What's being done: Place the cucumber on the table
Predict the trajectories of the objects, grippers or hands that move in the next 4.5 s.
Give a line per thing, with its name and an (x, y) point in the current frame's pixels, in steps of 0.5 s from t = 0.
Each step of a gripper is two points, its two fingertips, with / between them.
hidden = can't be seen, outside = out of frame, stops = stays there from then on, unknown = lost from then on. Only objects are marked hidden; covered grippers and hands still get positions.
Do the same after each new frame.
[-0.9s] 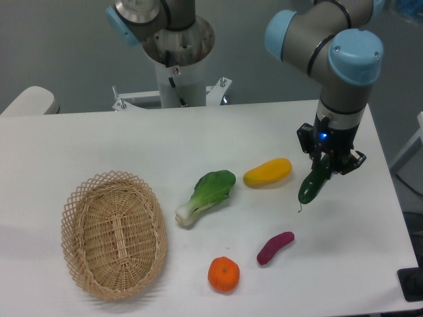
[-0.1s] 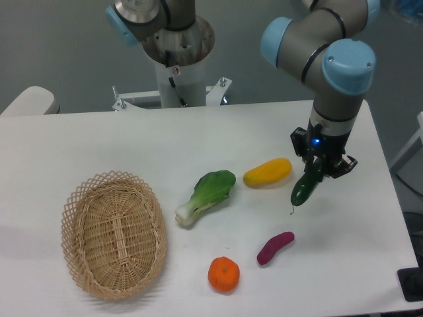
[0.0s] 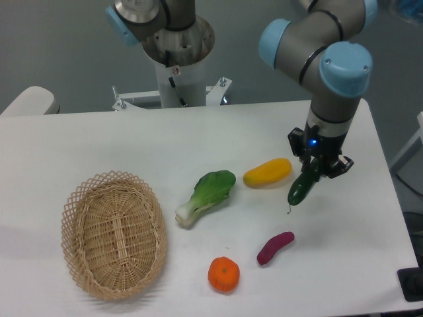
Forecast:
green cucumber: (307, 180) (278, 172) (249, 150) (231, 146) (224, 147) (224, 151) (227, 158) stops
gripper: (317, 177)/(309, 172) (292, 169)/(284, 164) (256, 147)/(250, 141) (231, 147)/(228, 140) (226, 148)/(222, 141) (228, 153)/(224, 145) (236, 162)/(223, 139) (267, 166)/(248, 139) (323, 162)/(293, 140) (372, 160)/(336, 139)

